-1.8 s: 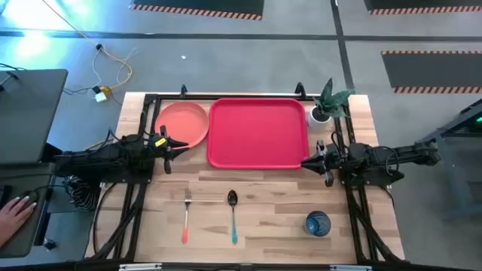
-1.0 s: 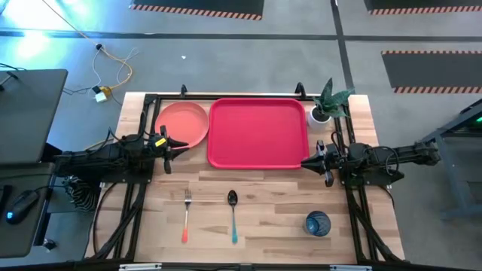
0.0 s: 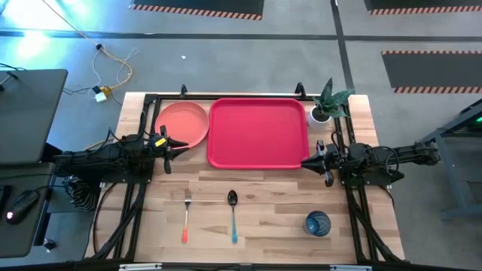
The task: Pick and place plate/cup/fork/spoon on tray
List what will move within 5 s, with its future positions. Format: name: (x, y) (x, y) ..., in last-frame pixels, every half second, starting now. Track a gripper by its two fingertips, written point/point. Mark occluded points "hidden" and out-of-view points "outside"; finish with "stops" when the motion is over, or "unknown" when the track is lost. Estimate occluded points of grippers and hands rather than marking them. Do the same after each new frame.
robot's right gripper: (301, 165)/(300, 164) (301, 165)/(300, 164) (301, 165)/(300, 164) (301, 164)/(300, 163) (301, 161)/(301, 160) (316, 148)/(314, 147) (318, 141)/(317, 140) (305, 163)/(305, 163) (304, 195)/(305, 195) (313, 217)/(315, 217) (314, 223)/(316, 223)

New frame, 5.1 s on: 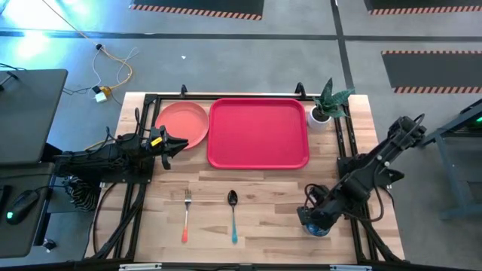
blue translucent cup: (317, 224) (317, 224) (317, 224) (317, 224) hidden hidden hidden (276, 122) (283, 107) (291, 100) (294, 104)
robot's right gripper: (314, 224)/(316, 224) (307, 228)/(314, 228) (305, 229)/(313, 228) (306, 227)/(308, 227) (306, 225)/(306, 225) (291, 210)/(291, 210) (276, 178)/(276, 178) (271, 141)/(271, 141) (284, 112)/(284, 112) (290, 106)/(290, 106) (288, 113)/(288, 113)

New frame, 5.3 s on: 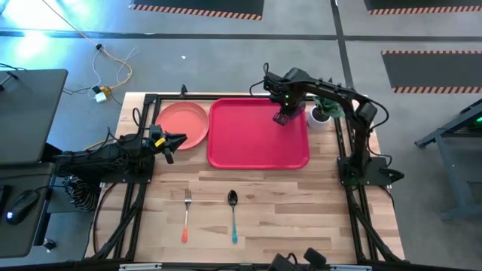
robot's left gripper: (186, 136)/(187, 138) (186, 136)/(187, 138) (186, 135)/(187, 137) (186, 135)/(187, 137) (186, 135)/(187, 137) (186, 135)/(187, 137) (186, 135)/(187, 136) (183, 129)/(184, 130) (180, 128)/(180, 130) (184, 130)/(185, 133) (188, 130)/(189, 132)
robot's right gripper: (289, 115)/(289, 115) (289, 114)/(289, 114) (289, 115)/(289, 115) (289, 116)/(289, 116) (288, 116)/(289, 114) (286, 113)/(288, 111) (285, 113)/(287, 111) (266, 123)/(269, 120) (257, 137)/(260, 134) (256, 148)/(259, 145) (256, 148)/(260, 146)

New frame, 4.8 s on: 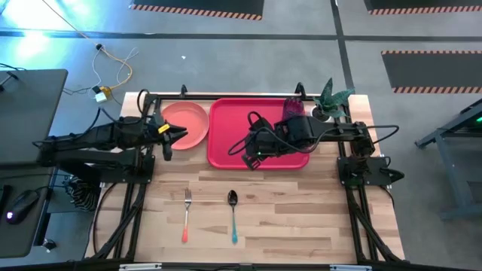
robot's left gripper: (187, 129)/(188, 132) (185, 125)/(186, 128) (185, 122)/(186, 125) (182, 124)/(184, 125) (174, 144)/(176, 145) (174, 157)/(176, 158) (161, 169)/(163, 170) (155, 177)/(160, 179) (166, 189)/(173, 190) (174, 202)/(181, 203) (182, 209)/(188, 209)

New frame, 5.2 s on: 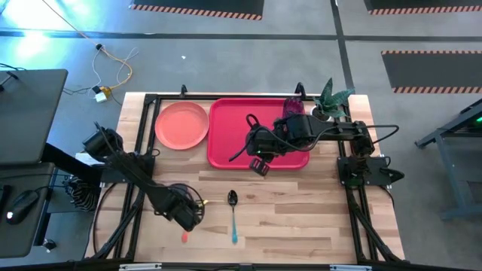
fork with orange handle: (186, 215) (186, 215) (186, 215) (188, 210) (197, 185) (206, 161) (213, 140) (217, 135) (221, 129) (221, 134) (221, 136)
robot's left gripper: (182, 210)/(188, 210) (184, 212)/(190, 212) (187, 212)/(187, 212) (191, 211)/(191, 211) (204, 190)/(205, 190) (210, 156)/(211, 156) (215, 130)/(215, 131) (220, 115)/(220, 115) (223, 123)/(223, 123) (222, 129)/(222, 129) (221, 132)/(221, 132)
robot's right gripper: (260, 152)/(262, 148) (260, 152)/(262, 148) (260, 152)/(262, 148) (260, 152)/(262, 148) (260, 151)/(262, 147) (262, 140)/(264, 136) (263, 134)/(265, 130) (263, 131)/(266, 128) (263, 128)/(266, 125) stops

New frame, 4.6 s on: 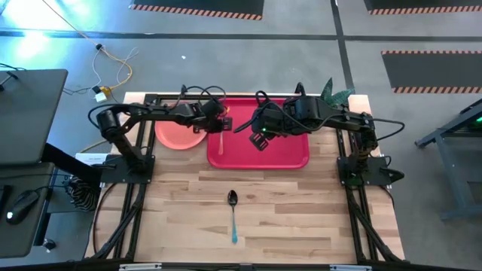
robot's left gripper: (222, 130)/(222, 130) (220, 133)/(221, 133) (219, 132)/(221, 132) (219, 130)/(221, 130) (218, 122)/(220, 122) (217, 118)/(219, 118) (206, 125)/(207, 126) (194, 122)/(194, 123) (193, 121)/(193, 123) (193, 122)/(193, 124) (190, 129)/(190, 131)
robot's right gripper: (264, 127)/(267, 124) (264, 127)/(267, 124) (264, 127)/(267, 124) (264, 127)/(267, 124) (263, 127)/(266, 125) (262, 139)/(265, 137) (262, 144)/(265, 142) (252, 141)/(255, 138) (248, 146)/(251, 144) (243, 170)/(250, 167) (237, 198)/(245, 194)

